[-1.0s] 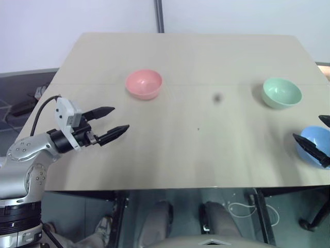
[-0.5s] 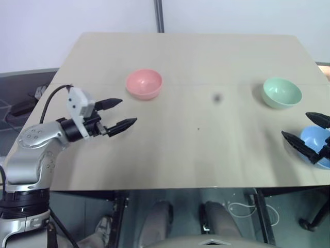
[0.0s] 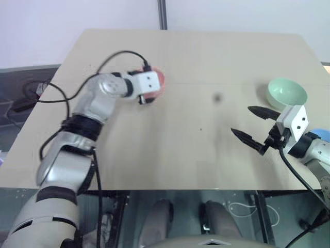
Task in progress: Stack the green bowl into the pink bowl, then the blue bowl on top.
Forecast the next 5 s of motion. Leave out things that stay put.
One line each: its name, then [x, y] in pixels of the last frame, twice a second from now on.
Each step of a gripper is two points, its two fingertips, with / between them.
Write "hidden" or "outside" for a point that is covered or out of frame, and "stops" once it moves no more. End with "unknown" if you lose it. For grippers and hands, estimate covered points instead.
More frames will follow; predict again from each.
pink bowl: [144, 84] [164, 79] [204, 119] stops
green bowl: [282, 93] [282, 93] [282, 93] [282, 93] [282, 93] [265, 94] [219, 105] [203, 117] [205, 119] stops
blue bowl: [318, 147] [318, 147] [318, 147] [318, 147] [318, 147] [318, 147] [318, 147] [318, 147] [318, 147] [293, 140] [231, 122]
left gripper: [150, 82]/[154, 98] [167, 89]/[168, 99] [205, 133]/[201, 141] [185, 121]/[187, 136] [166, 109]/[174, 132] [151, 103]/[162, 129] [139, 99]/[152, 120] [147, 98]/[159, 119] [155, 98]/[166, 120] [154, 99]/[165, 120] [146, 99]/[159, 119]
right gripper: [230, 129]/[247, 107] [240, 131]/[260, 112] [254, 135]/[279, 118] [261, 122]/[278, 108] [267, 108]/[278, 99] [254, 106]/[260, 97] [210, 117]/[217, 101] [226, 131]/[243, 114] [284, 135]/[304, 128] [278, 142]/[287, 134] [219, 131]/[227, 122]

